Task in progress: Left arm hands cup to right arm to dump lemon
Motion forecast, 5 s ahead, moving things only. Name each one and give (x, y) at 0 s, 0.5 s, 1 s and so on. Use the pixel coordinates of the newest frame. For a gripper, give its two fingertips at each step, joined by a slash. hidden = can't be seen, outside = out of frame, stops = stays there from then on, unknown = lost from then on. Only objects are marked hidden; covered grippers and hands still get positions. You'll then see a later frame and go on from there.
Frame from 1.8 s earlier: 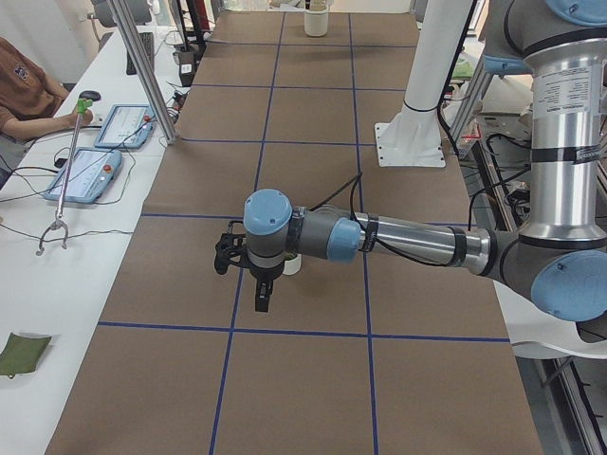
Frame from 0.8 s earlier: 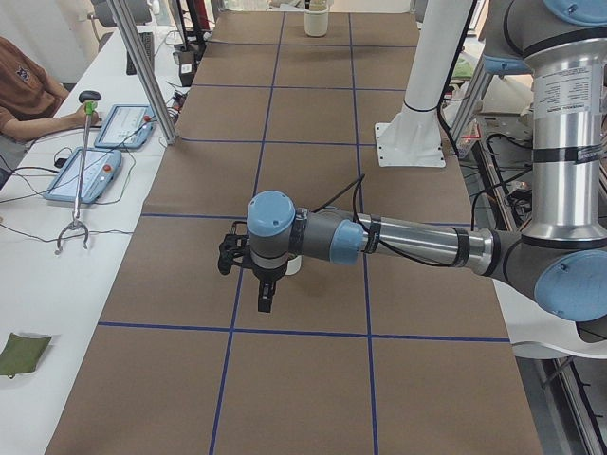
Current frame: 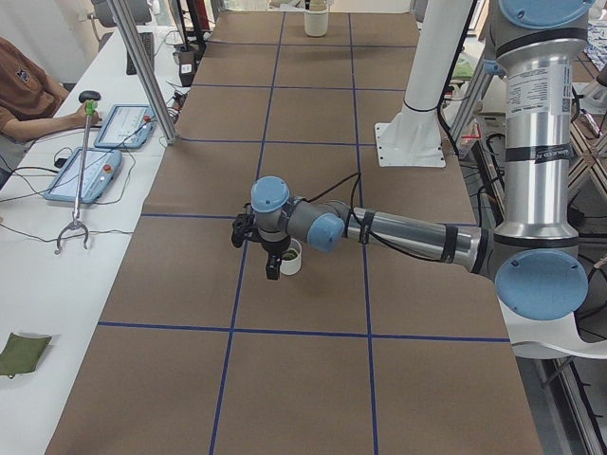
white cup: (290, 258) (290, 258) (286, 248) (282, 238) (273, 199) (261, 147) (261, 130) (260, 114) (260, 97) (267, 93) (275, 90)
robot's left gripper: (275, 276)/(281, 249) (286, 276)/(292, 251) (286, 270)/(290, 256) (284, 254)/(284, 253) (269, 201)/(269, 200) (264, 149)/(264, 148) (259, 117)/(259, 116) (256, 106)/(256, 105) (265, 95)/(265, 95) (275, 87)/(275, 87) (279, 86)/(279, 85)
robot's right gripper: (308, 11)/(307, 4) (308, 11)/(307, 5) (308, 12)/(307, 5) (306, 12)/(305, 6) (296, 19)/(293, 14) (279, 37)/(280, 35) (273, 55)/(273, 55) (291, 87)/(288, 84) (294, 101)/(290, 92) (289, 100)/(286, 89) (288, 97)/(286, 86)

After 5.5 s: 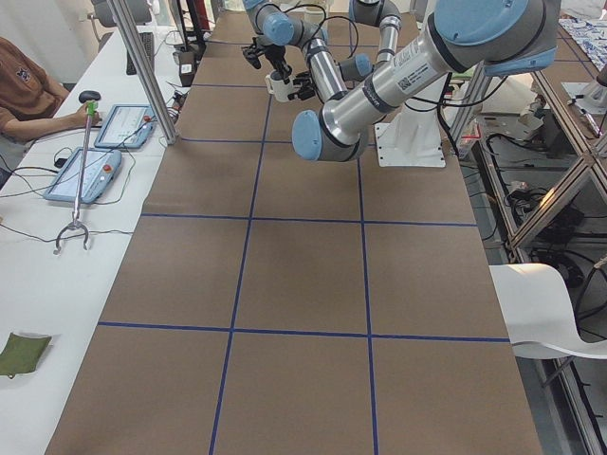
white cup: (283, 86) (284, 86) (286, 86) (288, 86) (290, 75) (292, 63) hidden hidden hidden hidden hidden
robot's left gripper: (288, 84)/(287, 84) (292, 84)/(291, 84) (295, 84)/(294, 84) (296, 83)/(295, 83) (292, 73)/(283, 64) (285, 74)/(273, 61) (284, 79)/(272, 66) (284, 81)/(272, 68) stops
robot's right gripper: (288, 97)/(286, 86) (288, 97)/(286, 86) (288, 98)/(286, 86) (288, 98)/(286, 88) (291, 99)/(289, 88) (290, 80)/(288, 73) (292, 45)/(289, 40) (302, 26)/(300, 23) (310, 13)/(308, 16) outside/(311, 9) outside/(315, 7)

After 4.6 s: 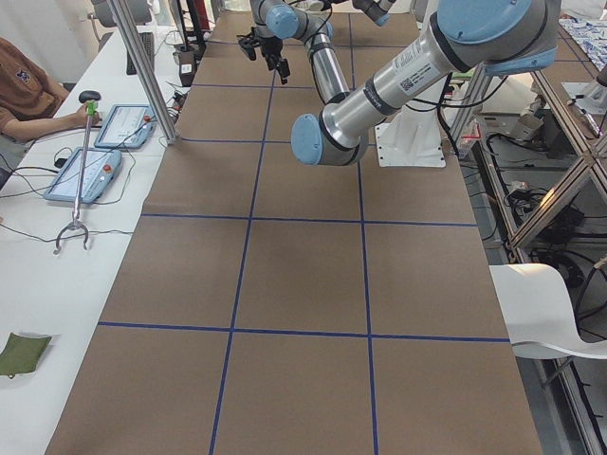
robot's right gripper: outside/(311, 9) outside/(315, 7) outside/(313, 4) outside outside outside outside/(311, 7) outside/(296, 14) (280, 20)/(283, 32) (267, 55)/(269, 56) (270, 89)/(271, 82)

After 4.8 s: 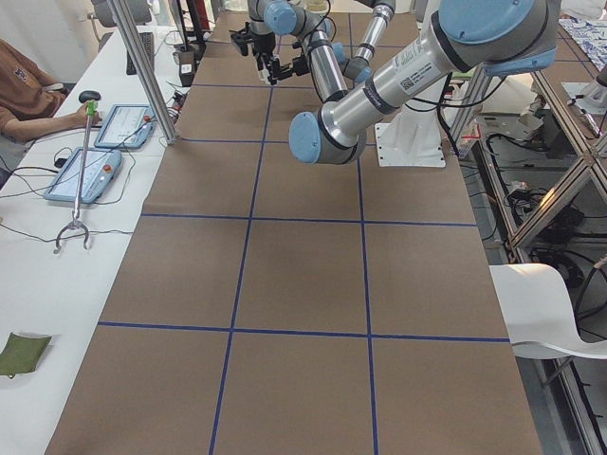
white cup: (268, 69) (277, 86) (279, 91) (277, 91) (276, 90) (277, 90) (277, 90) (278, 89) (277, 85) (277, 84) (274, 100)
robot's left gripper: (274, 85)/(262, 72) (277, 87)/(266, 73) (281, 89)/(271, 77) (285, 93)/(276, 83) (289, 95)/(281, 86) (289, 93)/(284, 88) (288, 92)/(285, 89) (288, 90)/(287, 89) (288, 88)/(287, 87) (281, 77)/(280, 76) (275, 94)/(275, 93)
robot's right gripper: (268, 81)/(269, 76) (276, 101)/(277, 91) (279, 107)/(280, 95) (276, 105)/(278, 94) (273, 103)/(276, 91) (273, 102)/(276, 91) (275, 103)/(277, 91) (276, 102)/(278, 91) (281, 106)/(283, 93) (286, 112)/(287, 98) (278, 105)/(278, 91)

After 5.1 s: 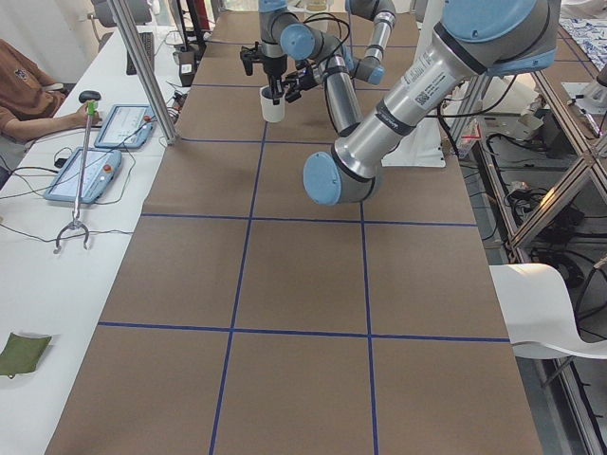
white cup: (273, 104) (279, 148) (285, 193) (291, 237) (295, 246) (299, 254) stops
robot's left gripper: (276, 106)/(276, 105) (279, 157)/(279, 156) (282, 210)/(282, 209) (289, 244)/(289, 243) (296, 254)/(296, 253) (294, 259)/(295, 249) (270, 267)/(273, 240) (256, 294)/(261, 263) (254, 304)/(259, 273) (254, 305)/(259, 274) (251, 298)/(256, 268)
robot's right gripper: (277, 100)/(277, 88) (274, 83)/(272, 70) (273, 63)/(270, 52) (279, 41)/(276, 33) (286, 34)/(284, 27) (287, 28)/(286, 22) (285, 18)/(286, 12) (292, 8)/outside (302, 8)/outside stops

